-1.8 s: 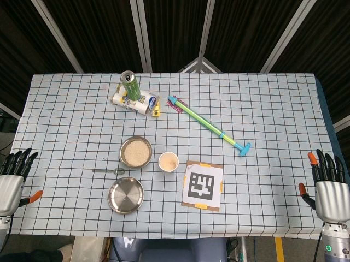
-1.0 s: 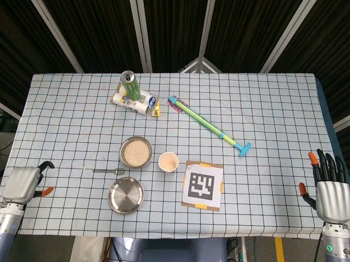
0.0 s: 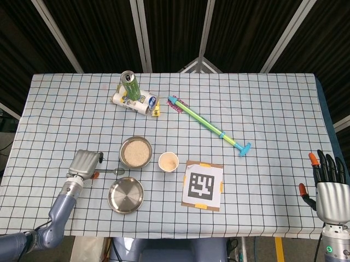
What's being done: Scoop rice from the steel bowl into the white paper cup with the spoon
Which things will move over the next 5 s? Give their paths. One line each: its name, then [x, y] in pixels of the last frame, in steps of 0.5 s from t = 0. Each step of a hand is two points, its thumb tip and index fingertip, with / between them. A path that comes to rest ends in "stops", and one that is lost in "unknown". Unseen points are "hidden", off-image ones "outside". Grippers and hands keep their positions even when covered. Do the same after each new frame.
metal spoon: [110, 171] [110, 171] [110, 171] [110, 171] [110, 172] [109, 169] [107, 159] [114, 146] [124, 138] [131, 141] [136, 146]
left robot hand: [98, 174]/[101, 162] [100, 173]/[102, 165] [100, 173]/[102, 167] [100, 174]/[102, 168] [101, 173]/[101, 169] [99, 169]/[100, 165] [98, 159]/[99, 155] [107, 144]/[108, 140] [119, 135]/[121, 132] [127, 136]/[129, 133] [133, 141]/[136, 138]

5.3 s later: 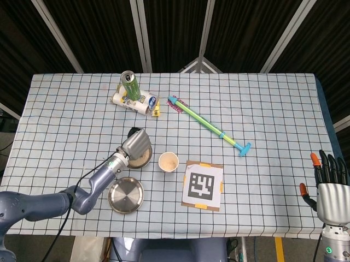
metal spoon: [138, 148] [136, 151] [131, 152] [126, 152] [125, 153] [136, 150] [152, 149] [159, 151] [165, 152] [167, 153] [167, 154]
left robot hand: [136, 144]/[139, 140] [131, 147]/[135, 143] [124, 149]/[126, 145] [117, 149]/[119, 145] [116, 151]/[118, 147] [127, 147]/[129, 143] [143, 144]/[145, 141] [152, 146]/[155, 142] [161, 146]/[165, 144] [163, 146]/[168, 144] [164, 147]/[169, 145]

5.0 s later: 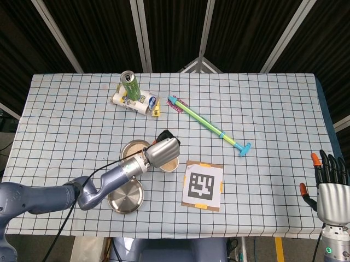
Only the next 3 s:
metal spoon: [167, 154] [162, 154] [147, 168] [118, 184] [115, 192] [115, 195] [115, 195]
left robot hand: [164, 147]/[169, 145] [158, 149]/[163, 146] [140, 164]/[143, 160] [109, 180]/[111, 176] [105, 189]/[108, 182] [98, 188]/[104, 167] [90, 181]/[97, 150]

